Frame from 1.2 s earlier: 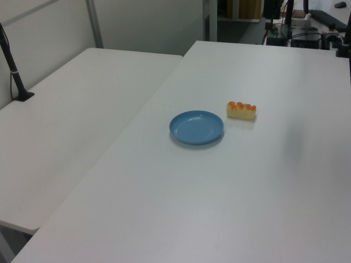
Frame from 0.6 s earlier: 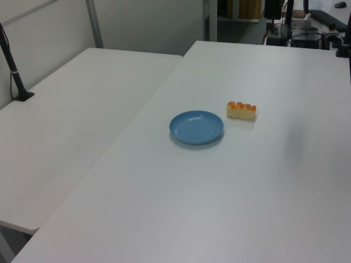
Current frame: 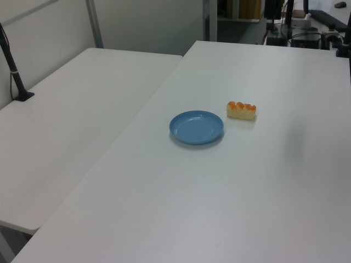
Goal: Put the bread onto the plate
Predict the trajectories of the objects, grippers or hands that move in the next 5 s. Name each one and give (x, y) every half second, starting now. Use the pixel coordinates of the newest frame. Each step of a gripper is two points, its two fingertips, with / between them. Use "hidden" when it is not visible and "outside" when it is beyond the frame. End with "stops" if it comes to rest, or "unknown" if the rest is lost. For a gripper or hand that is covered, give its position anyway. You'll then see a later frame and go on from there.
gripper: (277, 20)/(270, 30) (277, 20)/(270, 30) (277, 20)/(270, 30) (277, 20)/(270, 30) (277, 20)/(270, 30) (277, 21)/(270, 31) (276, 22)/(270, 32) (269, 33)/(264, 42) (255, 61)/(250, 72) (249, 92)/(245, 104) (247, 103)/(243, 116)

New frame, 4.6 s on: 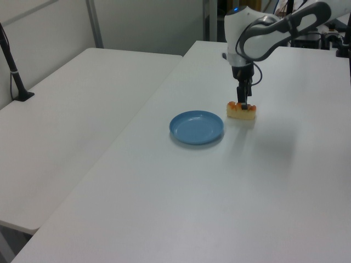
bread loaf: (241, 111) (241, 111) (241, 110) (239, 106) (226, 87) (208, 93) (195, 115) (193, 122) (192, 125) stops
gripper: (249, 97)/(245, 110) (247, 105)/(243, 117) (243, 112)/(241, 117) (244, 108)/(242, 112) (229, 87)/(227, 91) (210, 95)/(208, 99) (197, 118)/(195, 122) (199, 122)/(194, 132) (196, 106)/(188, 120) (226, 65)/(218, 78) (259, 34)/(253, 45)

